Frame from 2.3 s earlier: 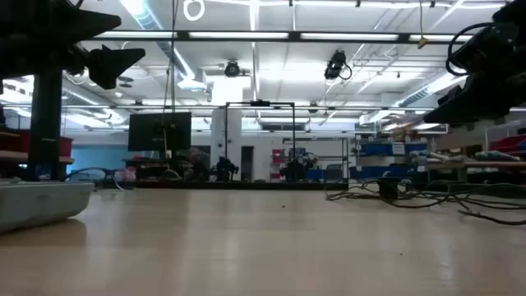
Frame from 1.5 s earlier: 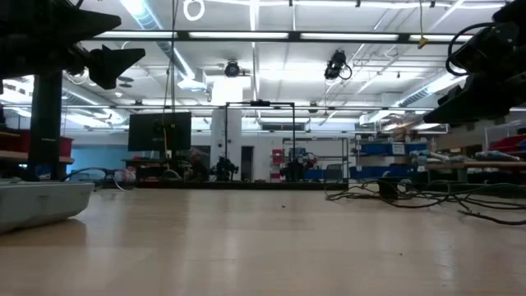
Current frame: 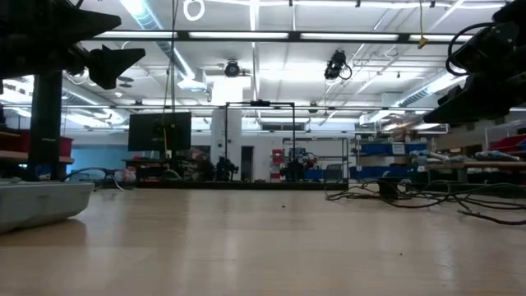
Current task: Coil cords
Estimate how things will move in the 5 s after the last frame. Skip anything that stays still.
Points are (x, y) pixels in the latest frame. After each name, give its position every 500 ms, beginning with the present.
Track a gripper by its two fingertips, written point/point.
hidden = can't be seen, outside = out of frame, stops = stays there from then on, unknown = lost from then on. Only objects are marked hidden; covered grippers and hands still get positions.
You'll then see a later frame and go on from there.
robot's right gripper: (428, 118)/(425, 119) (428, 118)/(425, 119) (428, 118)/(425, 119) (428, 118)/(425, 119) (428, 118)/(425, 119) (428, 118)/(425, 119) (428, 118)/(425, 119) (428, 118)/(425, 119) (428, 118)/(425, 119) (428, 118)/(425, 119) (405, 46)/(403, 49)

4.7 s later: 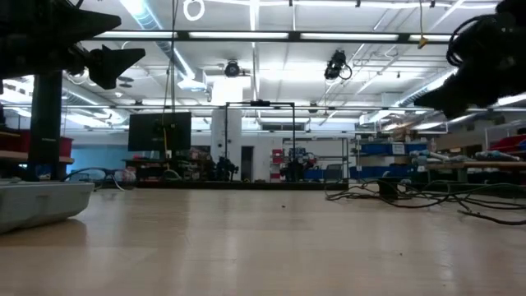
black cord spool: (389, 190) (389, 190) (389, 190) (389, 190) (389, 190) (389, 190) (389, 190) (387, 165) (385, 139) (414, 91) (383, 61)
robot's right gripper: (415, 97)/(413, 98) (406, 28)/(405, 31) (403, 8)/(403, 10) (374, 11)/(377, 12) (364, 75)/(367, 77) (372, 128)/(378, 130) (382, 164)/(388, 165) (388, 194)/(393, 194) (387, 135)/(390, 135) (420, 81)/(423, 83) (382, 61)/(385, 65)

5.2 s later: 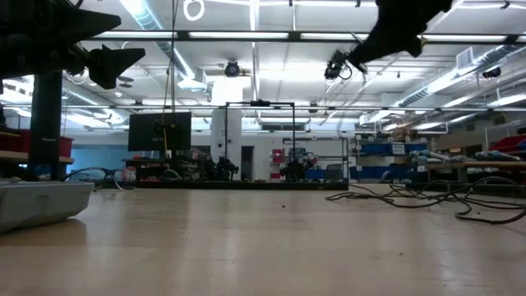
black cord spool: (357, 54) (336, 65) (315, 76) (295, 94) (283, 95) (278, 88) (277, 83) (277, 78) (278, 78) (280, 81) (282, 82)
thin black cord: (429, 191) (425, 191) (421, 191) (419, 192) stops
robot's left gripper: (145, 52)/(121, 22) (142, 38)/(117, 4) (135, 14)/outside (133, 11)/outside (134, 14)/outside (147, 48)/(136, 12) (159, 54)/(159, 50) (205, 60)/(206, 56) (253, 75)/(257, 69) (270, 84)/(274, 80) (273, 83)/(273, 82)
robot's right gripper: (356, 53)/(359, 59) (332, 51)/(335, 56) (317, 78)/(320, 83) (298, 97)/(301, 102) (285, 95)/(288, 101) (281, 88)/(284, 94) (282, 88)/(286, 93) (280, 77)/(285, 82) (281, 77)/(286, 80) (283, 80)/(288, 83) (283, 81)/(289, 85)

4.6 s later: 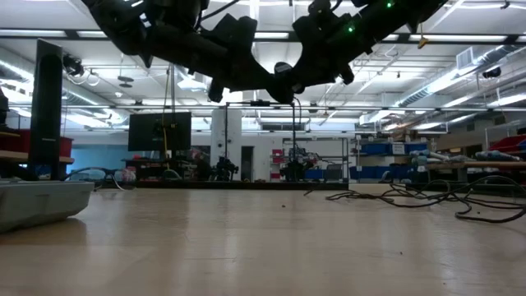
black cord spool: (282, 83) (282, 82) (254, 84) (233, 87) (214, 90) (206, 87) (219, 78) (243, 79) (249, 77) (256, 76) (256, 81)
robot's left gripper: (274, 85)/(276, 83) (271, 83)/(271, 83) (244, 86)/(244, 86) (211, 87)/(211, 87) (208, 96)/(208, 96) (189, 91)/(189, 91) (209, 83)/(209, 83) (237, 76)/(237, 76) (244, 75)/(244, 75) (244, 78)/(244, 78) (243, 84)/(243, 84)
robot's right gripper: (284, 82)/(289, 85) (283, 81)/(289, 85) (292, 70)/(298, 74) (301, 116)/(307, 120) (261, 143)/(267, 141) (254, 139)/(261, 138) (263, 140)/(269, 139) (322, 86)/(324, 89) (348, 121)/(350, 123) (308, 140)/(306, 132) (313, 124)/(308, 113)

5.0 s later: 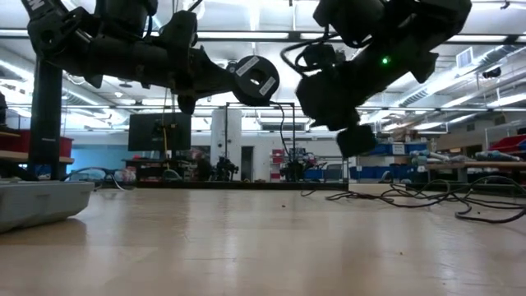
robot's right gripper: (313, 124)/(308, 113) (317, 121)/(316, 113) (314, 102)/(320, 100) (329, 78)/(331, 80) (332, 100)/(332, 100) (347, 153)/(347, 153) (356, 165)/(356, 166) (359, 169)/(359, 170) (371, 176)/(371, 176) (357, 179)/(357, 179) (353, 199)/(353, 199)

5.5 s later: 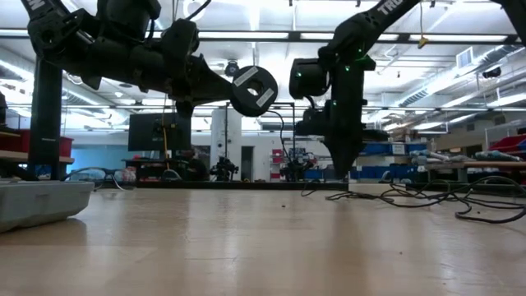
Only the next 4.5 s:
black cord spool: (254, 91) (254, 91) (254, 91) (253, 92) (253, 93) (254, 92) (254, 91) (255, 81) (256, 75) (256, 73)
robot's left gripper: (241, 94)/(241, 94) (241, 94)/(241, 94) (241, 94)/(241, 94) (241, 95)/(241, 95) (241, 96)/(241, 96) (241, 94)/(241, 94) (241, 93)/(241, 93) (243, 85)/(243, 85) (244, 77)/(244, 77) (244, 77)/(244, 77)
robot's right gripper: (340, 181)/(340, 181) (351, 202)/(351, 202) (348, 178)/(348, 178) (342, 124)/(342, 124) (351, 108)/(351, 108) (321, 134)/(322, 134) (297, 154)/(300, 155) (296, 158)/(301, 158) (294, 157)/(298, 158) (289, 154)/(292, 156)

